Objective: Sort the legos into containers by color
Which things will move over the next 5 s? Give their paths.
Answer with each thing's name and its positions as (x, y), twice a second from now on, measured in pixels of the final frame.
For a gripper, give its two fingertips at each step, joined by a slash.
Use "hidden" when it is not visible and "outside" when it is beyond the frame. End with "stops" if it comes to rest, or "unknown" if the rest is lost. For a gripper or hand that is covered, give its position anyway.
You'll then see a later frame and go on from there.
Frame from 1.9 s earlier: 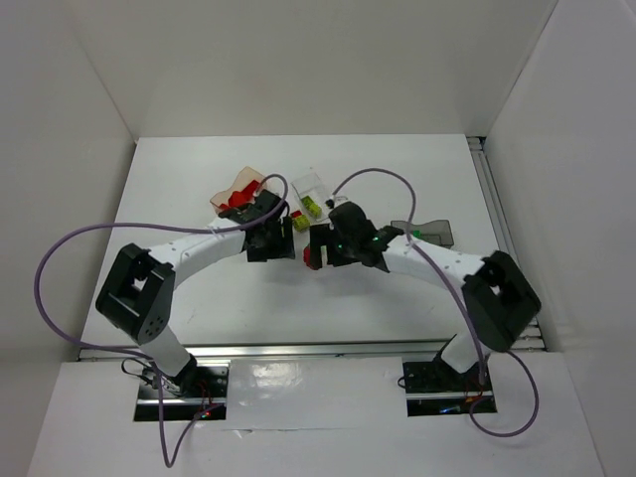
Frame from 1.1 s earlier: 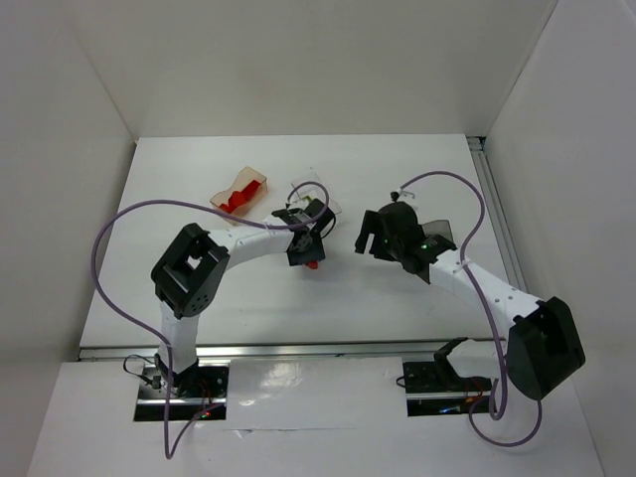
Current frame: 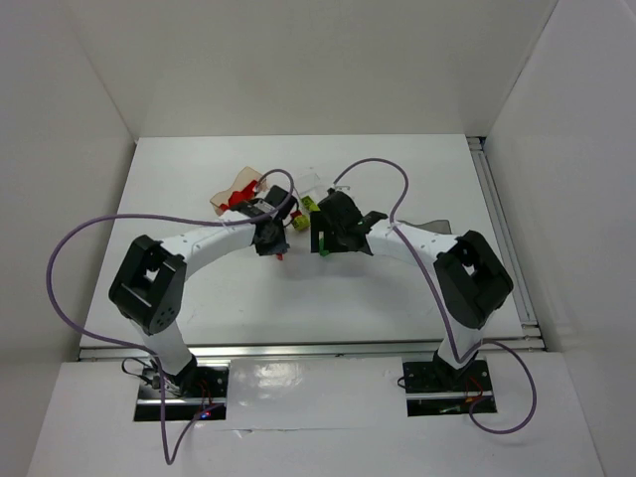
small red lego: (279, 255) (277, 198) hidden hidden hidden (243, 187) stops
thin green lego: (323, 246) (323, 246) (323, 246) (323, 246) hidden (321, 244) (321, 244) (321, 244) (321, 241) (315, 241) (309, 241)
robot's left gripper: (273, 252)/(280, 251) (275, 196)/(282, 194) (238, 191)/(257, 184) (259, 213)/(283, 208) (260, 229)/(284, 225) (276, 230)/(306, 226) (306, 248)/(329, 245) (314, 239)/(323, 238) (313, 241)/(313, 241) (305, 240)/(305, 240) (303, 241)/(303, 241)
robot's right gripper: (315, 246)/(343, 245) (364, 227)/(392, 234) (363, 233)/(392, 240) (335, 252)/(363, 251) (315, 250)/(341, 248) (330, 245)/(355, 242) (360, 234)/(386, 238) (360, 235)/(386, 239) (340, 243)/(364, 248) (314, 232)/(340, 234) (312, 236)/(335, 239)

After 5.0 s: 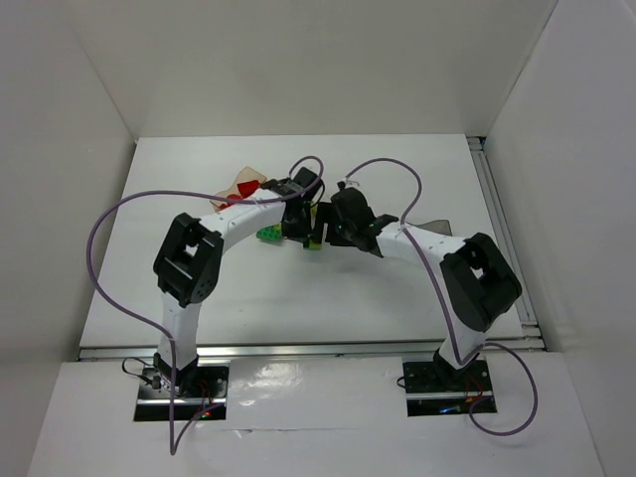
thin green lego: (309, 241) (308, 238) (307, 238) (309, 244) (307, 245) (307, 248) (306, 245) (290, 233) (279, 231) (299, 228) (372, 225)
lime lego brick: (315, 241) (315, 238) (314, 239) (316, 245) (313, 246) (311, 250) (316, 251) (329, 235) (326, 218) (320, 208) hidden
robot's left gripper: (303, 241)/(303, 241) (307, 233)/(307, 233) (303, 238)/(303, 238) (305, 244)/(305, 244) (302, 244)/(302, 244) (304, 247)/(304, 247) (305, 246)/(305, 246) (278, 231)/(278, 231) (265, 232)/(265, 232) (282, 227)/(282, 227) (370, 223)/(370, 223)
robot's right gripper: (312, 236)/(335, 239) (312, 248)/(329, 250) (310, 233)/(329, 235) (312, 234)/(324, 235) (312, 233)/(318, 234) (314, 239)/(319, 238) (306, 249)/(311, 247) (342, 226)/(349, 225) (322, 193)/(328, 193) (327, 194)/(352, 196) (441, 196)/(467, 218)

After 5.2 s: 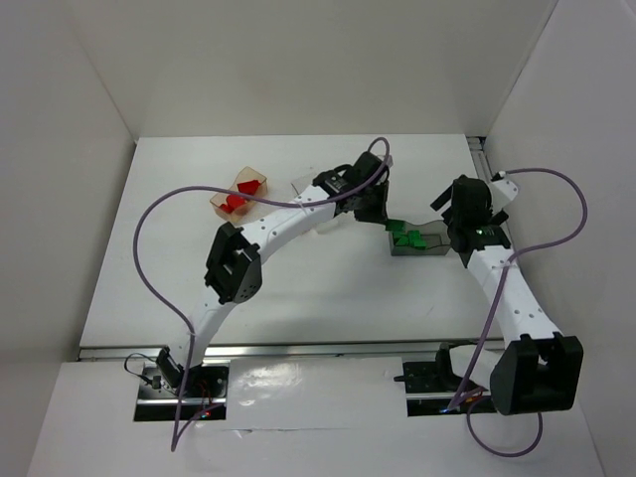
thin green lego: (396, 226) (405, 233) hidden hidden (381, 237) stops
flat green lego plate: hidden hidden hidden (268, 233) (269, 235) (271, 240) (265, 244) (254, 245) (255, 245) (257, 240) (252, 240)
green lego brick: hidden (269, 228) (269, 228) (270, 229) (270, 233) (271, 237) (267, 240) (259, 238) (261, 238) (266, 230) (272, 213)
small lime lego brick: hidden hidden hidden (280, 230) (280, 230) (277, 232) (275, 238) (265, 244) (267, 243) (272, 235) (284, 214)
dark gray container: (421, 237) (421, 237) (416, 239) (407, 241) (394, 242) stops
robot's left gripper: (385, 222)/(385, 222) (383, 224)/(408, 225) (292, 191)/(315, 187) (238, 214)/(266, 206) (247, 243)/(273, 233) (257, 239)/(276, 228) (246, 248)/(269, 238) (233, 253)/(259, 242) (239, 253)/(259, 246) (250, 245)/(260, 241) (250, 243)/(254, 242)
robot's right gripper: (447, 201)/(472, 225) (440, 201)/(465, 222) (382, 224)/(409, 234) (345, 236)/(371, 239) (356, 212)/(386, 216) (356, 213)/(386, 217) (356, 214)/(386, 218) (355, 214)/(384, 218) (355, 215)/(384, 219) (354, 215)/(384, 219) (336, 226)/(365, 227)

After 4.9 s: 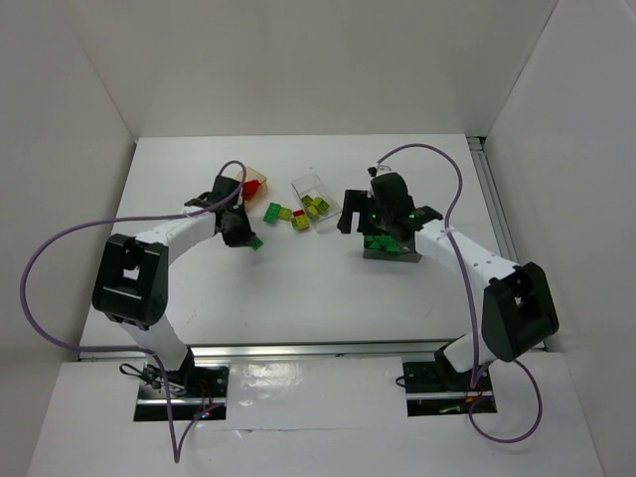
green lego brick: (272, 213) (272, 213) (274, 215) (279, 221) (279, 222) (279, 222) (277, 224) stops
robot's left gripper: (251, 244)/(253, 243) (257, 214)/(285, 210) (254, 218)/(275, 218) (264, 220)/(264, 220) (260, 214)/(260, 214) (258, 226)/(283, 217) (266, 226)/(285, 215) (261, 238)/(278, 231) (265, 230)/(275, 227) (263, 231)/(273, 229) (269, 232)/(279, 231)
robot's right gripper: (339, 225)/(367, 226) (319, 230)/(348, 227) (321, 229)/(350, 227) (322, 230)/(351, 227) (322, 230)/(351, 227) (322, 230)/(351, 227) (322, 230)/(351, 227) (322, 230)/(351, 228) (322, 231)/(351, 228) (319, 232)/(348, 230) (296, 223)/(320, 224)

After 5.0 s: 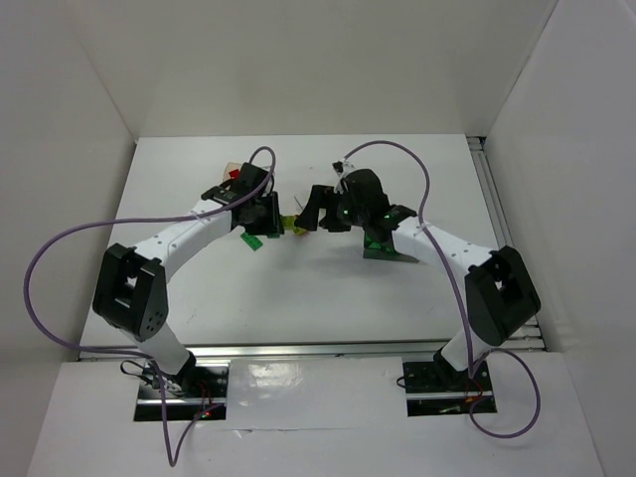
green lego brick: (274, 228) (278, 224) (279, 225) (270, 217) (269, 214) (292, 215) (359, 218) (396, 237) (407, 244) stops
small lime lego brick: (288, 223) (290, 218) (291, 220) (304, 186) (321, 187) (325, 200) hidden hidden hidden (328, 211) (328, 211)
robot's left gripper: (270, 233)/(280, 232) (275, 229)/(285, 229) (274, 231)/(284, 231) (264, 223)/(274, 222) (259, 223)/(269, 221) (282, 222)/(292, 221) (354, 227)/(364, 229) (387, 239)/(406, 242) (361, 233)/(364, 233) (238, 250)/(265, 236) (242, 246)/(255, 239)
robot's right gripper: (295, 223)/(318, 223) (289, 226)/(306, 229) (289, 220)/(295, 222) (309, 184)/(317, 186) (320, 191)/(327, 192) (331, 194)/(358, 199) (391, 169)/(418, 182) (440, 173)/(468, 194) (440, 177)/(468, 197) (418, 185)/(445, 202) (412, 187)/(439, 203)

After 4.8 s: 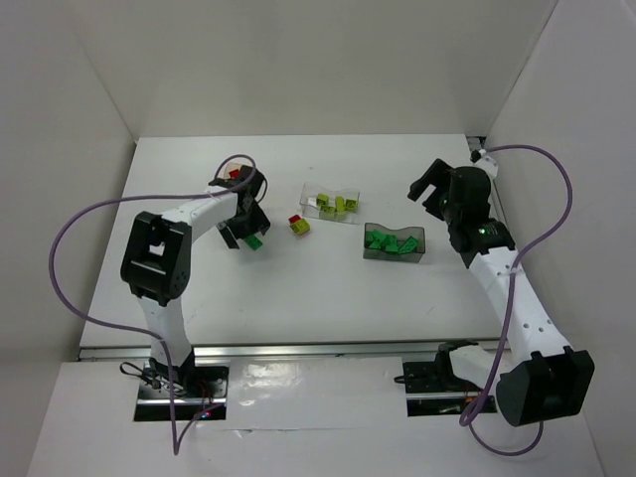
flat green lego plate: (252, 240) (258, 241) (359, 234) (380, 238) (389, 241) (388, 241) hidden hidden hidden hidden hidden
robot's left gripper: (238, 247)/(260, 234) (249, 243)/(254, 240) (349, 230)/(356, 230) (393, 237)/(401, 238) (370, 239)/(398, 242) (260, 233)/(289, 230) (208, 236)/(234, 222) (205, 238)/(229, 225) (207, 238)/(231, 225) (208, 238)/(232, 225) (214, 239)/(238, 227)
robot's right gripper: (414, 185)/(441, 202) (411, 187)/(438, 203) (429, 182)/(455, 202) (447, 179)/(472, 202) (442, 180)/(468, 202) (359, 195)/(389, 202) (298, 215)/(326, 224) (286, 206)/(310, 220) (292, 221)/(314, 234) (298, 228)/(311, 235) (302, 229)/(323, 238)

